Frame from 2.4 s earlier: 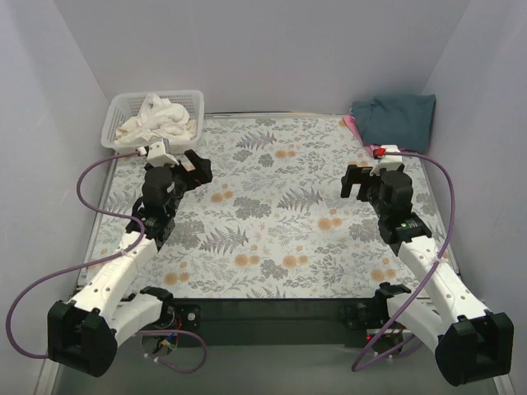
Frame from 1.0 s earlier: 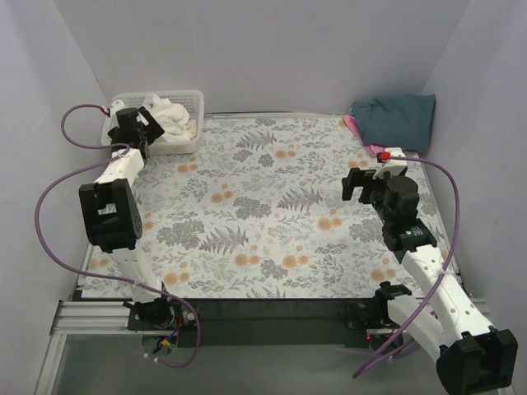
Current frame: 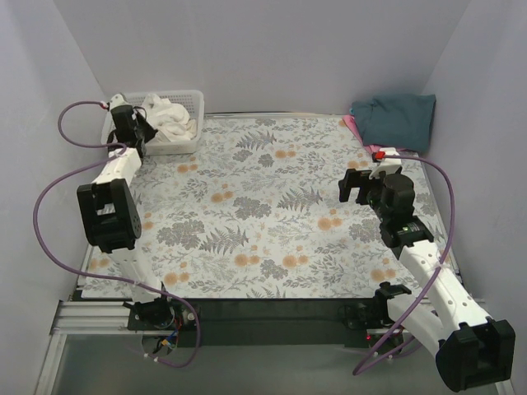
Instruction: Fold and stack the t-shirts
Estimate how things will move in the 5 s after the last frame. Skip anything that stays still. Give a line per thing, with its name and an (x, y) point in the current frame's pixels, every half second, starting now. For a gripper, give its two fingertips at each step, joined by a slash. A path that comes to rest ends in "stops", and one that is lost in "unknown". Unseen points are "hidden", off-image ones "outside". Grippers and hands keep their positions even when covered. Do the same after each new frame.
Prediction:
cream t-shirt: (153, 125) (191, 142) (228, 158) (261, 178) (270, 208) (266, 208) stops
white t-shirt with black print: (163, 120) (172, 118) (182, 117) (189, 115) stops
robot's left gripper: (151, 128)/(153, 126) (173, 55)/(175, 55) (225, 64)/(225, 66) (257, 85)/(257, 87) (246, 161)/(259, 158) (216, 188)/(236, 181) (221, 205)/(232, 200) (227, 213)/(237, 209) (230, 219)/(233, 218) (225, 219)/(227, 218) (217, 217)/(220, 217)
robot's right gripper: (340, 181)/(371, 178) (339, 182)/(370, 179) (340, 181)/(371, 179) (337, 184)/(368, 182) (329, 185)/(358, 181) (283, 210)/(305, 198) (270, 206)/(293, 191) (271, 205)/(294, 191) (268, 205)/(290, 191) (244, 210)/(263, 193) (231, 210)/(248, 191)

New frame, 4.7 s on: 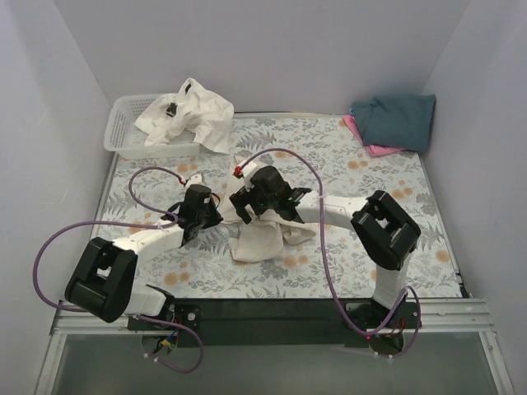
cream t-shirt: (264, 210) (264, 211) (264, 211) (267, 202) (272, 177) (283, 153) (305, 138) (297, 163) (288, 141) (308, 92) (290, 156)
robot's left gripper: (218, 216)/(221, 215) (217, 218)/(220, 217) (217, 219)/(219, 218) (203, 213)/(205, 212) (178, 154)/(180, 153) (165, 83)/(168, 81) (136, 50)/(140, 49) (140, 48)/(144, 47) (177, 46)/(180, 45) (178, 37)/(182, 37) (209, 163)/(212, 163)
robot's right gripper: (238, 212)/(256, 194) (230, 209)/(246, 193) (241, 202)/(251, 193) (267, 184)/(269, 183) (347, 148)/(350, 147) (401, 121)/(405, 121) (453, 99)/(458, 98) (442, 92)/(448, 90) (377, 60)/(381, 59) (406, 25)/(410, 23) (339, 179)/(341, 177)

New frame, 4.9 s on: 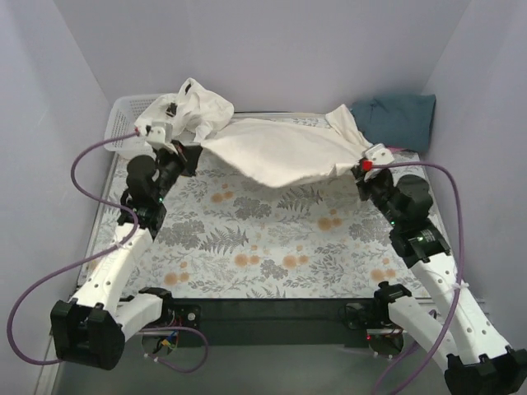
cream t-shirt: (290, 150) (292, 181) (292, 192) (291, 197) (291, 197) (291, 197) (289, 196) stops
robot's left gripper: (201, 146)/(204, 146) (196, 185)/(199, 184) (181, 218)/(202, 206) (217, 196)/(240, 189) (256, 202)/(277, 201) (242, 200)/(264, 194) (223, 194)/(243, 186) (242, 202)/(265, 199) (252, 212)/(274, 211) stops
robot's right gripper: (350, 166)/(353, 164) (312, 216)/(314, 215) (292, 272)/(305, 258) (305, 240)/(330, 230) (337, 228)/(362, 231) (328, 223)/(351, 226) (318, 206)/(338, 207) (332, 221)/(352, 223) (332, 234)/(348, 235) (334, 239)/(347, 241) (344, 240)/(346, 240)

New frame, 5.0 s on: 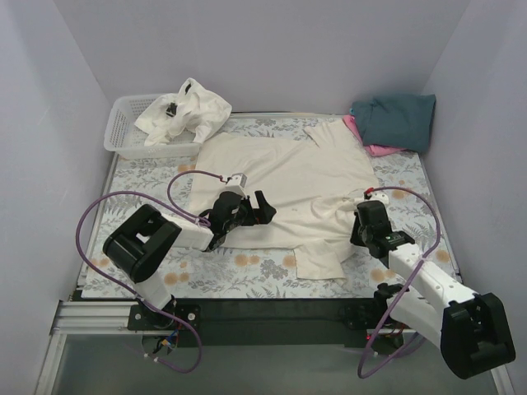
robot's left gripper: (253, 211)/(275, 210) (259, 216)/(283, 219) (279, 248)/(301, 258) (292, 263)/(312, 273) (305, 265)/(310, 268) (297, 267)/(299, 268) (280, 260)/(283, 261) (274, 252)/(276, 253) (270, 249)/(273, 250) stops
robot's right gripper: (355, 234)/(357, 234) (347, 224)/(365, 227) (346, 230)/(364, 233) (345, 232)/(364, 235) (342, 233)/(360, 235) (341, 234)/(359, 236) (334, 241)/(351, 242) (324, 253)/(342, 253) (327, 254)/(348, 255) (330, 240)/(351, 242) (320, 219)/(340, 219)

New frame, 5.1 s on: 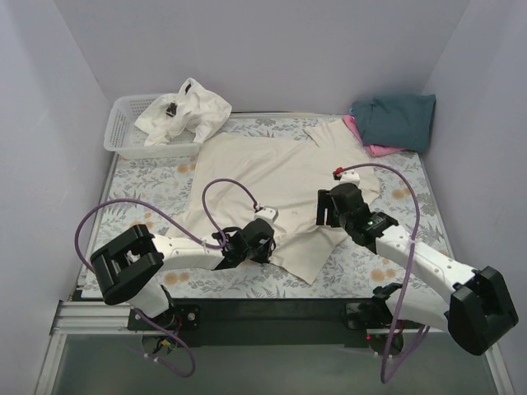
cream t-shirt: (281, 195) (281, 195) (282, 196) (283, 196) (285, 198) (287, 199) (289, 201) (289, 206) (288, 210) (288, 208) (287, 203)
robot's left gripper: (269, 252)/(272, 253) (272, 252)/(275, 253) (275, 255)/(278, 256) (302, 272)/(305, 273) (311, 276)/(325, 289) (276, 221)/(300, 230) (261, 237)/(286, 241) (278, 254)/(300, 261) (260, 211)/(285, 213) (236, 204)/(262, 200) (228, 189)/(252, 182)
robot's right gripper: (319, 213)/(340, 212) (314, 245)/(334, 244) (318, 251)/(334, 251) (329, 238)/(347, 239) (334, 229)/(352, 231) (332, 234)/(349, 236) (337, 234)/(357, 239) (342, 231)/(363, 235) (334, 186)/(355, 188) (330, 182)/(350, 183) (324, 171)/(342, 172)

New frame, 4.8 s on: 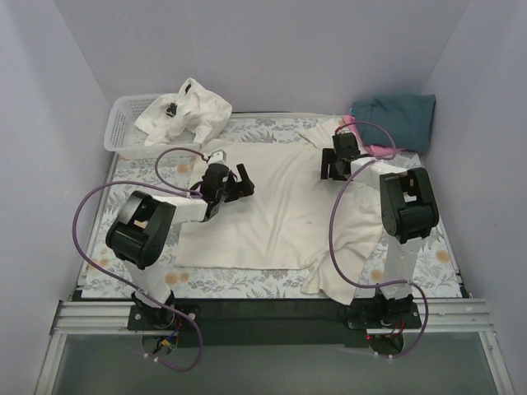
cream t-shirt: (287, 206) (285, 197) (282, 190) stops
robot's left gripper: (229, 192)/(253, 185) (227, 182)/(250, 174) (225, 175)/(248, 169) (207, 165)/(234, 157) (178, 227)/(202, 209) (176, 249)/(196, 228) (177, 252)/(194, 233) (180, 251)/(192, 238) (181, 251)/(190, 241) (182, 248)/(186, 243) (183, 239)/(185, 236)
robot's right gripper: (326, 176)/(345, 177) (317, 157)/(335, 157) (310, 153)/(327, 152) (314, 136)/(335, 134) (325, 191)/(346, 190) (326, 191)/(348, 190) (327, 190)/(349, 189) (329, 190)/(352, 189) stops

